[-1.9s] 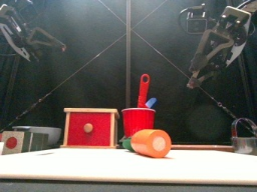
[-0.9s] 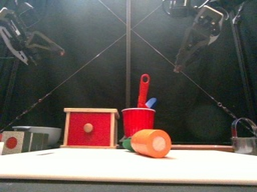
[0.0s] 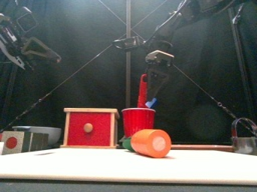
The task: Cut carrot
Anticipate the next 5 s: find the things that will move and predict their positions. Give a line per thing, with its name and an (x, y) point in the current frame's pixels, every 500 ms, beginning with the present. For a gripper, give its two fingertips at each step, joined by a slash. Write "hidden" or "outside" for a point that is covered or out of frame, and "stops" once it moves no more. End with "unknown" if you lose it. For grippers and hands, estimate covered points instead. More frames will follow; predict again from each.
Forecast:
red plastic knife: (141, 109) (141, 109) (141, 109) (140, 109) (146, 92) (152, 72) (156, 64) (157, 68) (159, 73) (162, 85) (156, 109)
left gripper: (60, 60)/(59, 61) (60, 61)/(58, 63) (59, 62)/(58, 63) (58, 63)/(57, 65) (59, 62)/(58, 64) (65, 57)/(64, 59) (87, 52)/(91, 62) (131, 66)/(129, 77) (143, 80)/(141, 83) (139, 87)/(138, 88) (131, 109)/(131, 108)
right gripper: (149, 102)/(152, 107) (147, 99)/(149, 105) (145, 96)/(145, 102) (143, 95)/(143, 98) (150, 77)/(150, 78) (162, 55)/(162, 57) (172, 49)/(171, 51) (174, 53)/(174, 56) (176, 57)/(176, 59) (190, 79)/(188, 79) (190, 108)/(188, 106)

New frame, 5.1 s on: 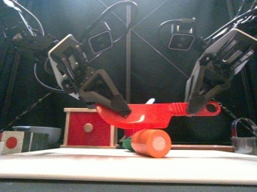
red plastic knife: (155, 114) (152, 120) (151, 136) (149, 135) (169, 125) (203, 114) (233, 105) (238, 109) (240, 139) (240, 152) (240, 153)
left gripper: (130, 114)/(129, 113) (128, 120)/(128, 119) (125, 136)/(124, 135) (123, 135)/(123, 133) (125, 110)/(126, 114) (130, 73)/(131, 86) (133, 45)/(135, 65) (126, 59)/(127, 73) (122, 59)/(124, 72) (120, 59)/(123, 72) (105, 65)/(109, 77)
right gripper: (189, 114)/(187, 112) (185, 118)/(184, 116) (186, 139)/(184, 135) (185, 137)/(183, 134) outside outside outside outside outside (227, 83)/(253, 114) (182, 104)/(207, 124)

